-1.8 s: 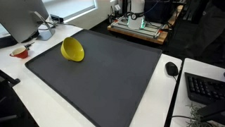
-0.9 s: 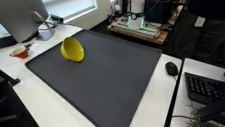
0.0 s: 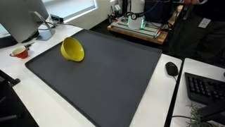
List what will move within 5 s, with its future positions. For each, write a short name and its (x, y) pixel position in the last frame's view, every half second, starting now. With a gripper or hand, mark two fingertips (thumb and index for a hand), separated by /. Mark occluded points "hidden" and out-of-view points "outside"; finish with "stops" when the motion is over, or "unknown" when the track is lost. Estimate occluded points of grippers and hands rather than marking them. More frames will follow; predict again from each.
human hand: (193, 2)/(187, 4) outside (206, 9)/(201, 15) outside outside outside outside (197, 4)/(190, 9) (195, 4)/(189, 10) (199, 3)/(193, 9) (199, 2)/(192, 7)
gripper: outside outside (99, 1)/(113, 10) (85, 15)/(100, 22) (87, 20)/(102, 24) (103, 39)/(115, 37) (100, 42)/(111, 38) (91, 45)/(100, 38) (85, 49)/(92, 40) (83, 50)/(91, 41) (79, 55)/(85, 44)

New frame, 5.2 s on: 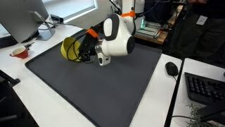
yellow bowl: (72, 49) (72, 49) (72, 49) (72, 49) (72, 49) (73, 49) (74, 47) (75, 45) (74, 43) (73, 41) (73, 41)
human hand: (199, 1)/(191, 2) (203, 4)/(190, 5) (197, 4)/(190, 10) (195, 7)/(189, 13) (196, 7)/(189, 14) (195, 7)/(189, 14) (198, 6)/(191, 11) (205, 1)/(197, 2) outside outside outside
gripper: (79, 56)/(85, 45) (81, 61)/(83, 48) (79, 60)/(80, 48) (76, 64)/(77, 51) (75, 64)/(76, 53) (74, 60)/(74, 55) (74, 59)/(74, 58) (75, 57)/(75, 56) (72, 54)/(72, 53) stops

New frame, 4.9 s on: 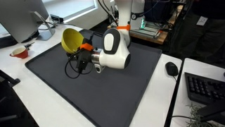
yellow bowl: (73, 41) (73, 41) (73, 42) (73, 43) (72, 46) (71, 47) (71, 48) (71, 48) (74, 48) stops
human hand: outside outside (190, 2)/(185, 7) (186, 5)/(182, 12) (186, 8)/(180, 14) (187, 8)/(181, 14) (188, 6)/(183, 12) (186, 6)/(182, 12) (188, 5)/(183, 12) outside outside
gripper: (72, 53)/(72, 52) (72, 53)/(72, 52) (72, 54)/(72, 53) (71, 55)/(71, 54) (69, 57)/(70, 56) (69, 59)/(69, 58) (69, 59)/(69, 58) (70, 59)/(70, 59) (70, 62)/(71, 56) (72, 66)/(74, 54) (79, 63)/(81, 49)

